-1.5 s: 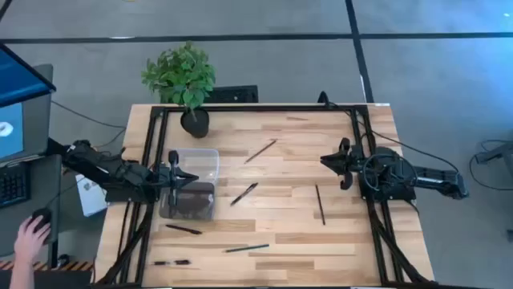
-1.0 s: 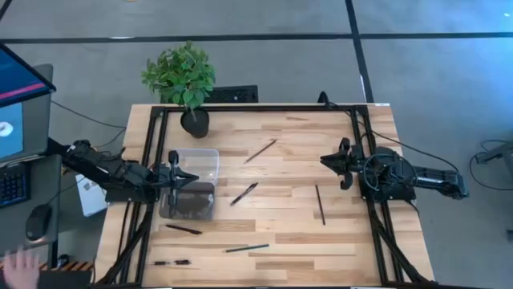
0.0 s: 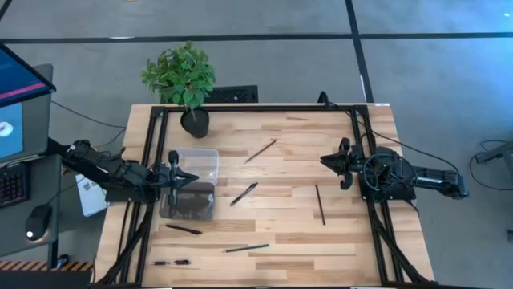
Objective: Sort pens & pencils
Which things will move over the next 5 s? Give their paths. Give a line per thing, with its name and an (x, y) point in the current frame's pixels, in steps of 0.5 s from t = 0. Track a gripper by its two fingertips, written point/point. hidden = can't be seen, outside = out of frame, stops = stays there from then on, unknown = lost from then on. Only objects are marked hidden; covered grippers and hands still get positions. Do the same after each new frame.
robot's right gripper: (320, 161)/(320, 158) (320, 161)/(320, 158) (320, 161)/(320, 158) (321, 160)/(320, 158) (321, 156)/(321, 153) (321, 162)/(321, 150) (290, 170)/(289, 158) (262, 183)/(258, 170) (251, 189)/(248, 177) stops

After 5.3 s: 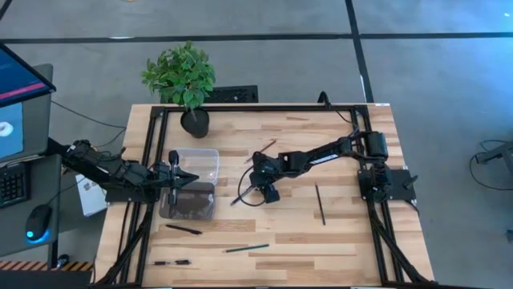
blue-grey pen: (244, 193) (244, 193) (242, 192) (241, 190) (240, 189) (240, 187) (240, 186) (240, 184) (239, 186) (236, 187) (234, 185)

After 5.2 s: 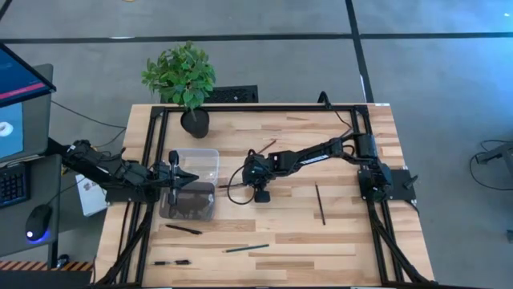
dark grey plastic container: (188, 201) (188, 201) (188, 201) (188, 201) (188, 201) (185, 201) (181, 202) (172, 206) stops
robot's left gripper: (199, 178)/(199, 178) (201, 175)/(201, 175) (211, 176)/(211, 180) (223, 177)/(223, 184) (228, 180)/(227, 187) (226, 180)/(226, 187) (225, 183)/(224, 190) (222, 182)/(222, 189) (220, 183)/(220, 186) stops

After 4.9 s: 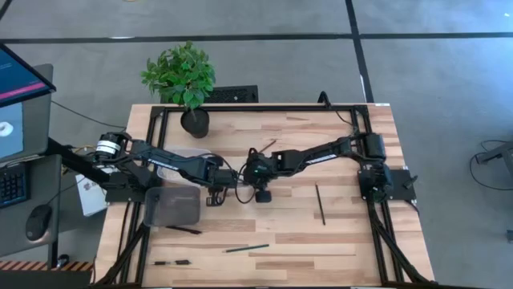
blue-grey pen: (233, 185) (222, 169) (200, 169) hidden hidden hidden hidden (191, 201) stops
dark grey plastic container: (172, 206) (172, 206) (172, 206) (172, 206) (177, 206) (182, 205) stops
robot's left gripper: (221, 183)/(221, 184) (215, 168)/(215, 169) (186, 170)/(186, 171) (161, 202)/(162, 203) (165, 209)/(166, 210) (179, 202)/(179, 205) (179, 201)/(180, 207) (191, 220)/(192, 226) (196, 220)/(197, 231) (190, 230)/(191, 241) (188, 229)/(189, 239)
robot's right gripper: (248, 185)/(247, 182) (257, 185)/(256, 182) (258, 184)/(257, 181) (257, 179)/(257, 176) (256, 178)/(256, 175) (256, 180)/(256, 177) (256, 180)/(256, 177) (254, 179)/(254, 177) (252, 179)/(252, 176) (252, 179)/(252, 176) (252, 184)/(252, 181)

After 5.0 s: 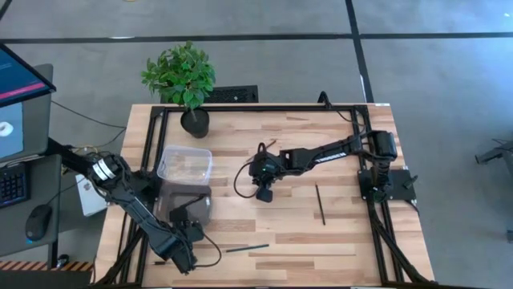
robot's left gripper: (188, 229)/(189, 239) (187, 231)/(187, 241) (190, 232)/(189, 241) (190, 236)/(190, 237) (188, 236)/(188, 237) (193, 212)/(193, 213) (196, 208)/(195, 209) (190, 207)/(190, 208) (190, 204)/(190, 207) (189, 213)/(189, 218) (189, 227)/(190, 232)

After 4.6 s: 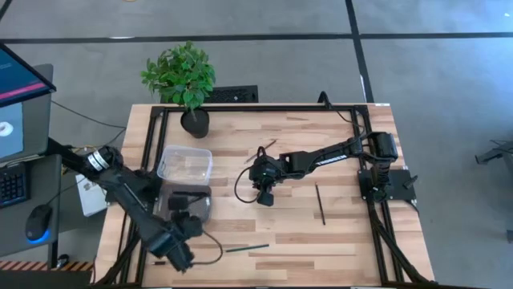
robot's left gripper: (189, 219)/(189, 223) (192, 231)/(194, 238) (185, 249)/(187, 261) (181, 255)/(183, 267) (176, 256)/(177, 267) (184, 258)/(184, 269) (183, 259)/(184, 270) (183, 260)/(183, 265) (184, 259)/(184, 261) (182, 249)/(182, 250) (181, 241)/(181, 242)

